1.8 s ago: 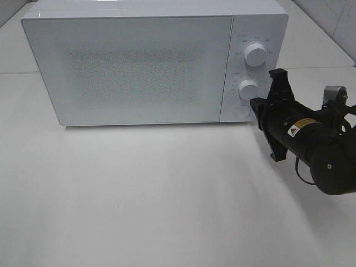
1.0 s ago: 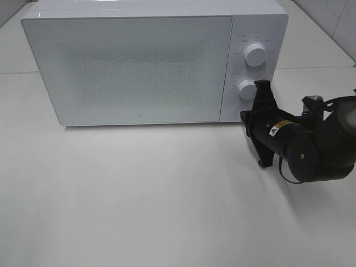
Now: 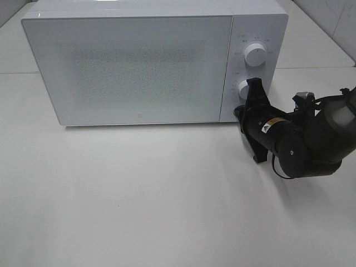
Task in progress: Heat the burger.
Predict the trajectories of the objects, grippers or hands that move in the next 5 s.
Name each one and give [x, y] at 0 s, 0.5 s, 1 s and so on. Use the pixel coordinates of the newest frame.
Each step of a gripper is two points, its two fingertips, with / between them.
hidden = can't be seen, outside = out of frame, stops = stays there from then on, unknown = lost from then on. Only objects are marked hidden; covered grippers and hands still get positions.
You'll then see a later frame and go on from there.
white microwave door: [132, 70] [132, 70] [128, 82] [110, 109] [88, 126] [83, 129] stops
right gripper: [236, 110]/[236, 113] [236, 110]/[236, 113] [236, 110]/[236, 113] [236, 110]/[236, 113] [236, 109]/[236, 113] [239, 109]/[239, 112] [245, 109]/[245, 113] [249, 119]/[249, 124] [249, 134]/[250, 141] [250, 149]/[252, 159] [243, 151]/[245, 159]

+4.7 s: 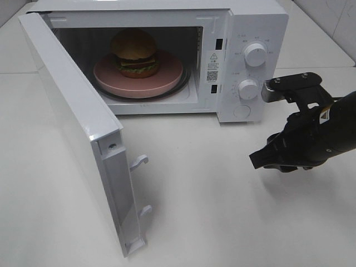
right gripper: [250, 156]/[255, 166] [238, 148]/[238, 154] [210, 136]/[208, 142] [186, 133]/[185, 139] [165, 119]/[164, 125] [149, 111]/[148, 117] [142, 111]/[141, 117] [139, 103]/[138, 113] [137, 95]/[136, 108] [135, 88]/[135, 103] [132, 81]/[133, 97]

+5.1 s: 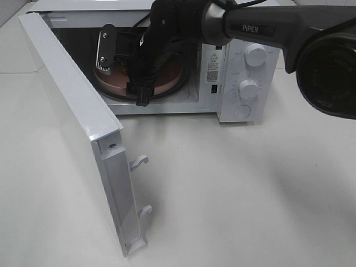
pink plate: [138, 73] [138, 73] [138, 73] [138, 73] [138, 74] [140, 75] [145, 79] [151, 86] [150, 92] [148, 88] [152, 83]
burger: [135, 53] [135, 53] [135, 53] [135, 53] [135, 54] [136, 55] [140, 59] [144, 66] [142, 71] [141, 64] [143, 59]
right gripper: [132, 80]/[132, 96] [134, 83]/[134, 102] [134, 86]/[133, 103] [134, 89]/[133, 103] [134, 91]/[133, 98] [136, 92]/[135, 99] [143, 97]/[143, 103] [153, 106]/[153, 112] [159, 115]/[158, 121] [163, 112]/[163, 118] [174, 111]/[174, 118]

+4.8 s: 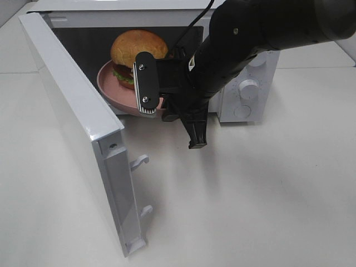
pink plate: [147, 85] [162, 82] [193, 92] [231, 103] [272, 111] [317, 125] [348, 128] hidden hidden hidden hidden
burger: [140, 60] [151, 58] [184, 65] [223, 72] [266, 78] [313, 90] hidden hidden hidden hidden hidden
right gripper: [166, 110]/[165, 117] [189, 114]/[189, 121] [230, 123]/[229, 130] [275, 133]/[274, 139] [325, 142]/[324, 149] [350, 158]/[350, 164] outside outside outside outside outside

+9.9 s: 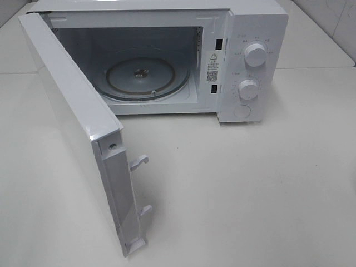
white microwave door: [83, 129] [83, 129] [83, 129] [83, 129] [83, 129] [91, 125] [103, 117] [121, 99] [129, 87] [131, 80] [132, 75]
left gripper: outside outside outside outside outside outside [54, 83]/[56, 90] [64, 75]/[66, 82] [81, 72]/[83, 79] [101, 73]/[103, 80] [122, 73]/[123, 80]

